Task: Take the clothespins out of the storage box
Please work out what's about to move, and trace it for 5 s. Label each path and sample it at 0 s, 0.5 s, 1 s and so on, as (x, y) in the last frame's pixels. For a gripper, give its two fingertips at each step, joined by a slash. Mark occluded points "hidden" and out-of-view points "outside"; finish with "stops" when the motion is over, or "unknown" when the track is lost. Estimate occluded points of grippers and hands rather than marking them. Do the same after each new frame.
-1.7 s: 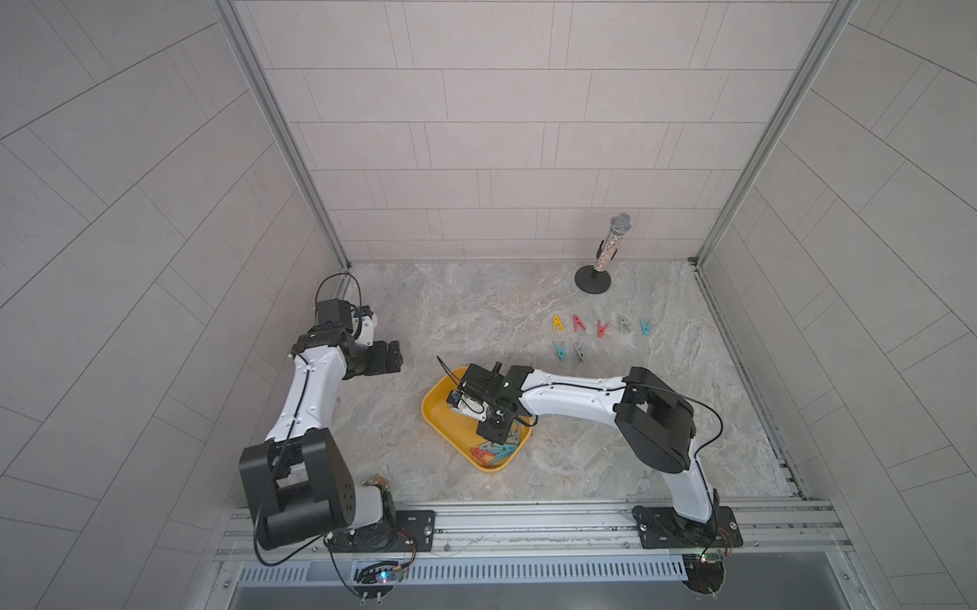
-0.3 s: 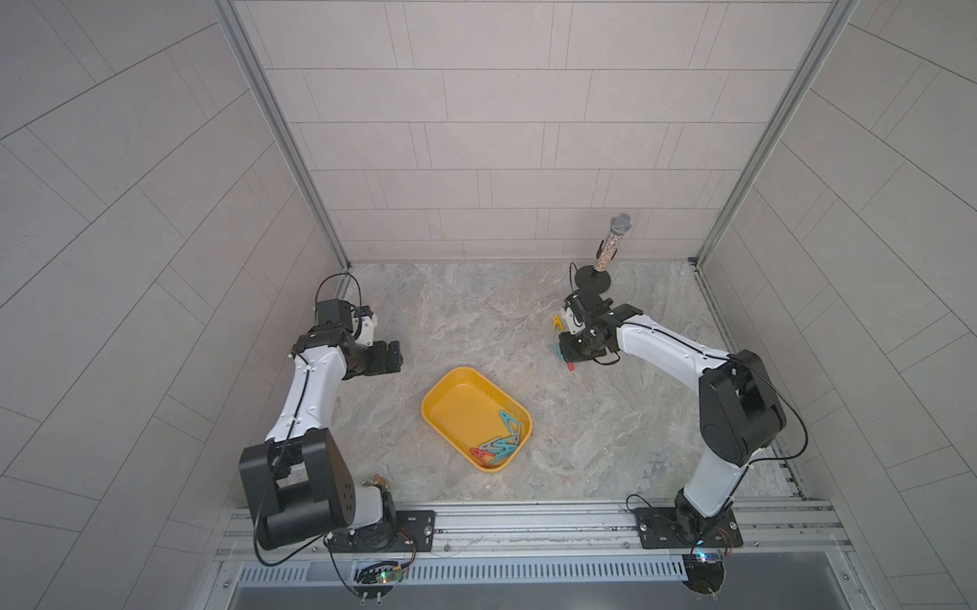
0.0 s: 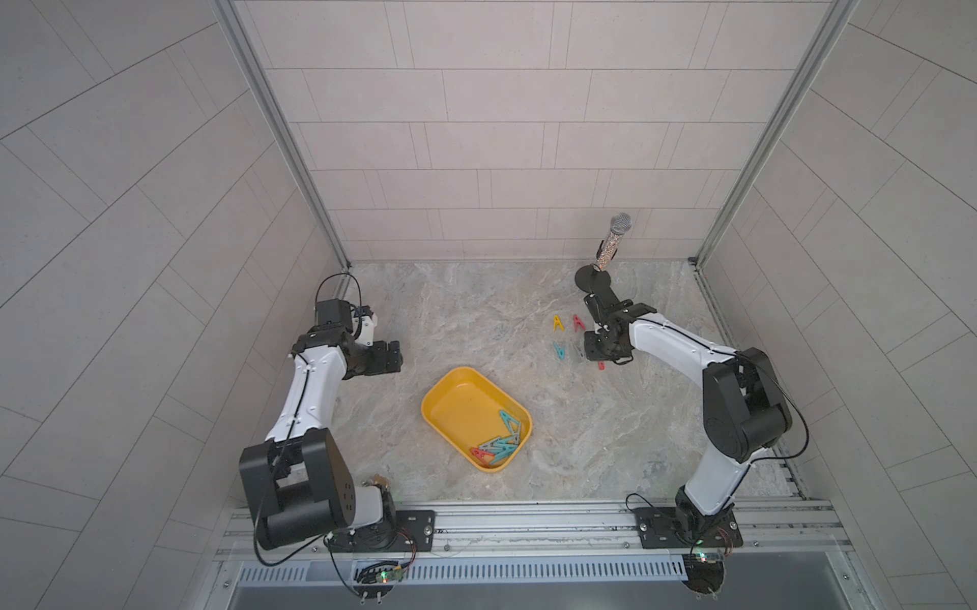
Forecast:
right gripper: (597, 358)/(605, 358) (601, 354)/(609, 354) (604, 351)/(612, 351) (601, 351)/(609, 351) (600, 351)/(608, 351) (599, 351)/(608, 351) (597, 351)/(607, 351) (592, 350)/(605, 348) (586, 343)/(599, 342) (560, 353)/(573, 355) (515, 402)/(526, 409)

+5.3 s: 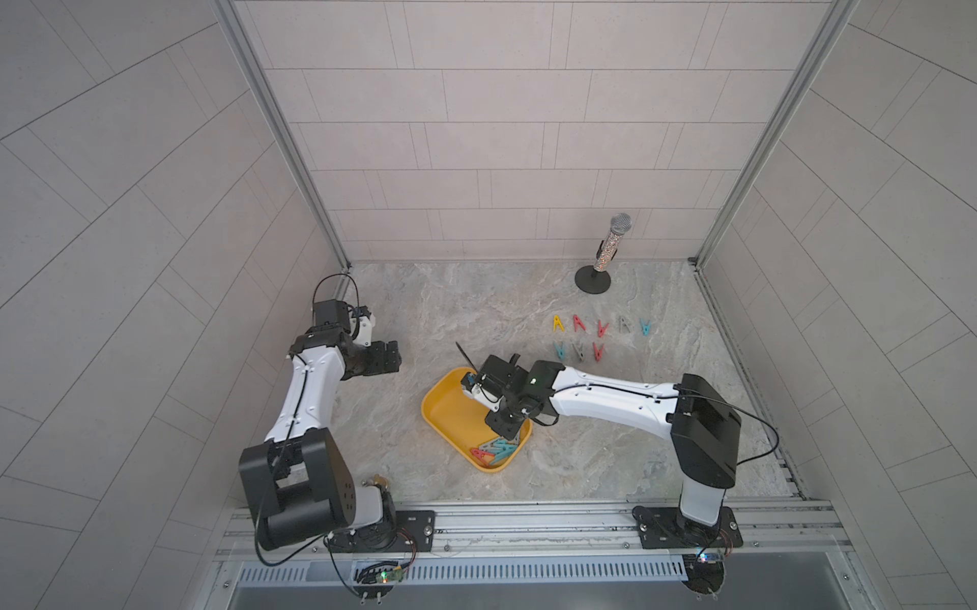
grey clothespin: hidden (513, 433) (513, 433) (513, 433) (504, 435) (498, 429) (491, 425) stops
right gripper: (499, 430)/(510, 438) (498, 430)/(510, 438) (498, 432)/(510, 438) (495, 430)/(507, 436) (489, 427)/(501, 433) (482, 415)/(495, 421) (479, 413)/(491, 417) (479, 412)/(487, 415) (479, 412)/(487, 415) (489, 377)/(495, 380) (591, 357)/(598, 357)

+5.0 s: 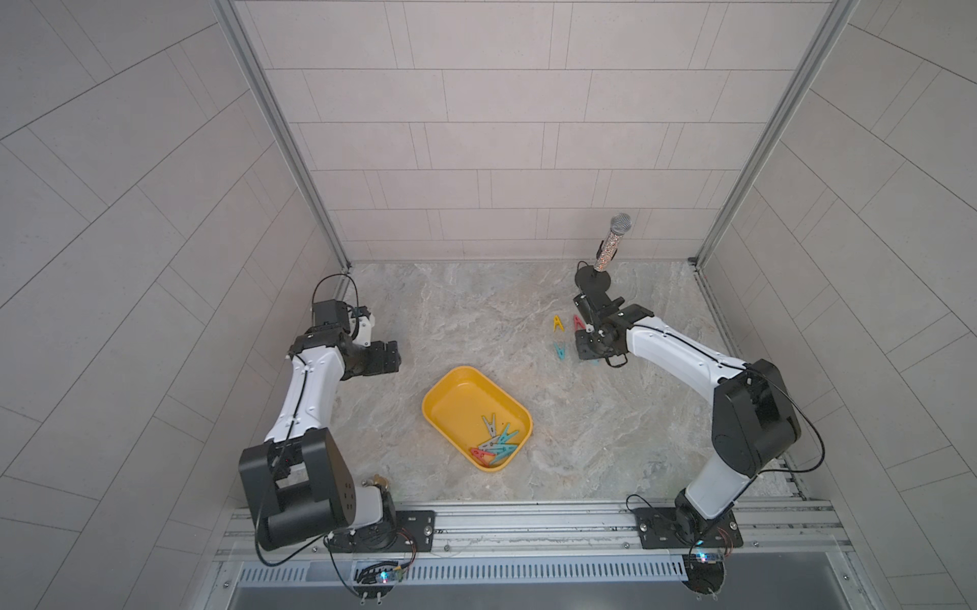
teal clothespin: (597, 355) hidden hidden hidden (627, 351) (627, 352) (624, 352) (624, 352) hidden (624, 352) (624, 352)
right gripper: (591, 357)/(598, 357) (605, 351)/(612, 350) (618, 345)/(626, 343) (620, 348)/(628, 345) (621, 349)/(629, 346) (617, 349)/(631, 345) (605, 340)/(620, 337) (568, 345)/(581, 346) (523, 385)/(535, 390) (497, 416)/(509, 423) (490, 424)/(503, 431)

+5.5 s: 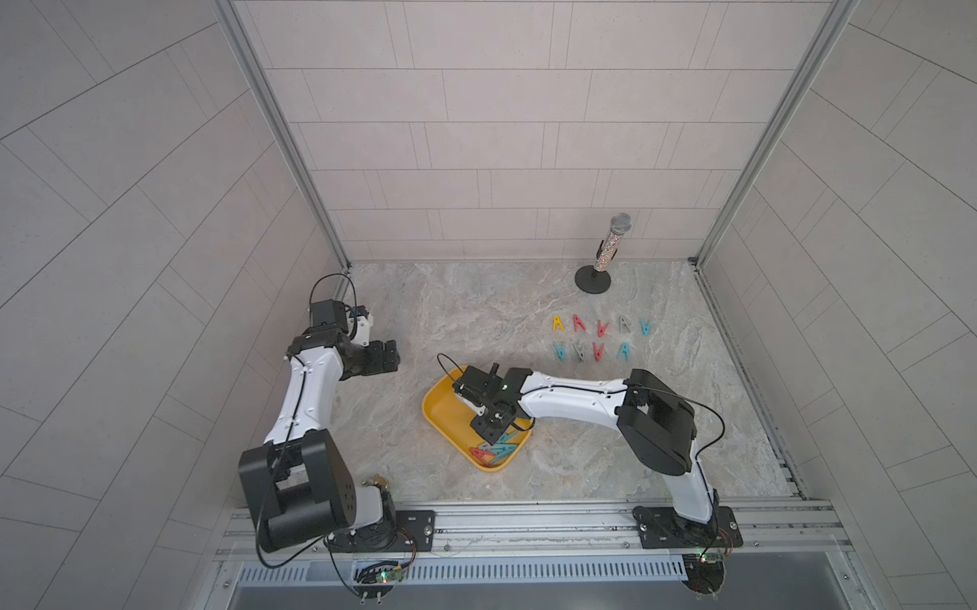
right gripper: (484, 432)/(498, 439) (482, 429)/(495, 436) (485, 430)/(493, 435) (485, 430)/(493, 435) (485, 426)/(493, 431) (508, 406)/(515, 411) (567, 381)/(573, 383) (615, 367)/(622, 366) (633, 358)/(641, 356) (642, 359)/(650, 356) (642, 359)/(652, 356)

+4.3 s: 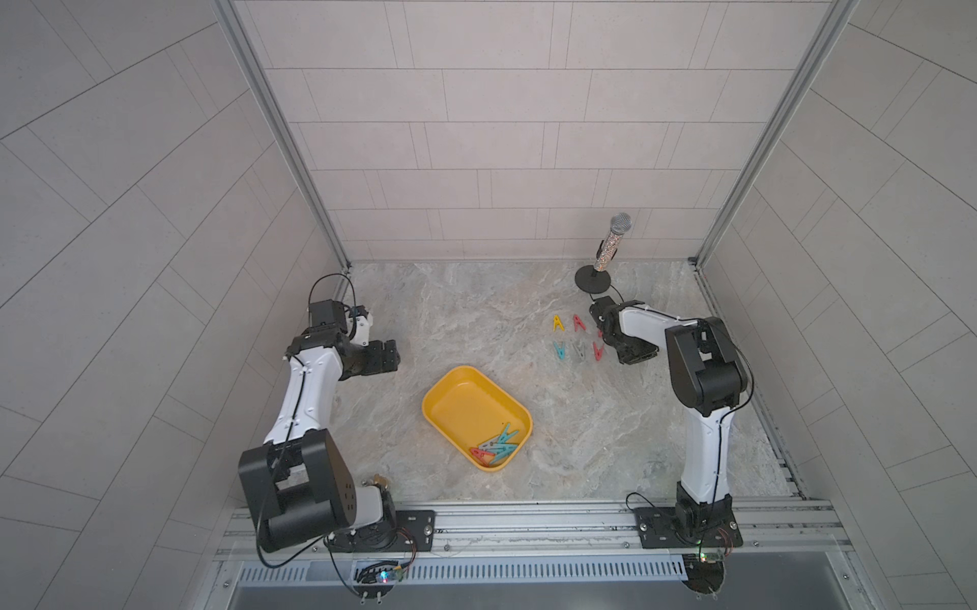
right gripper: (641, 358)/(649, 355) (642, 360)/(651, 357) (640, 355)/(653, 352) (633, 351)/(648, 349) (601, 361)/(615, 362) (536, 398)/(550, 405) (507, 427)/(522, 432) (490, 448)/(505, 451) (485, 438)/(501, 442) (484, 432)/(496, 436) (481, 425)/(490, 430)

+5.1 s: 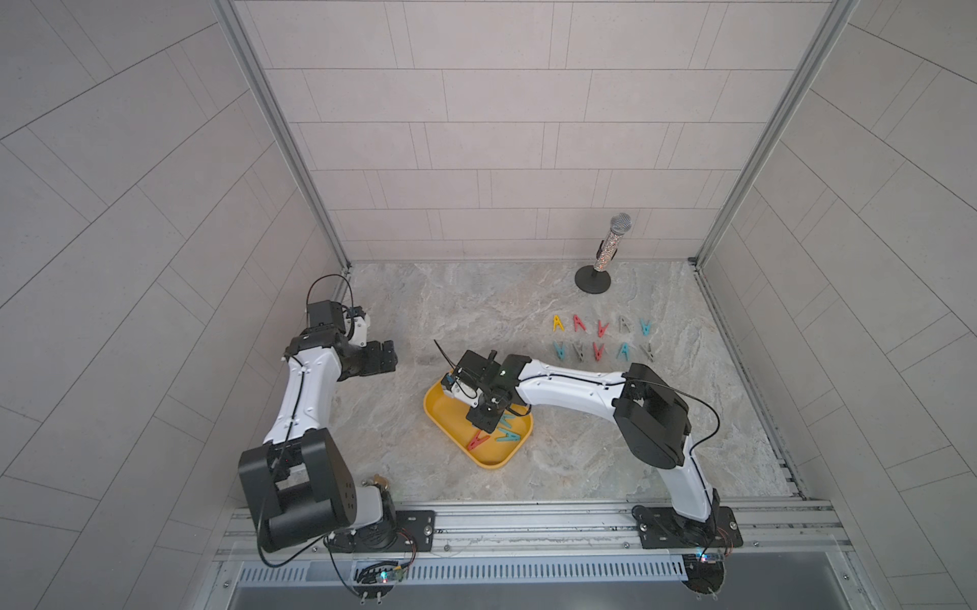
left gripper: (394, 357)/(394, 364) (394, 357)/(394, 364) (394, 357)/(394, 364) (394, 357)/(394, 364) (394, 357)/(394, 364) (394, 357)/(394, 364) (394, 357)/(394, 364) (393, 356)/(393, 363) (415, 330)/(415, 341) (426, 315)/(438, 319) (425, 316)/(445, 311)
right gripper: (481, 424)/(489, 429) (484, 416)/(491, 421) (502, 402)/(510, 406) (543, 378)/(551, 379) (555, 378)/(563, 377) (561, 381)/(568, 379) (560, 383)/(574, 380) (559, 372)/(573, 370) (561, 365)/(574, 364) (567, 366)/(580, 366) (573, 369)/(587, 369)

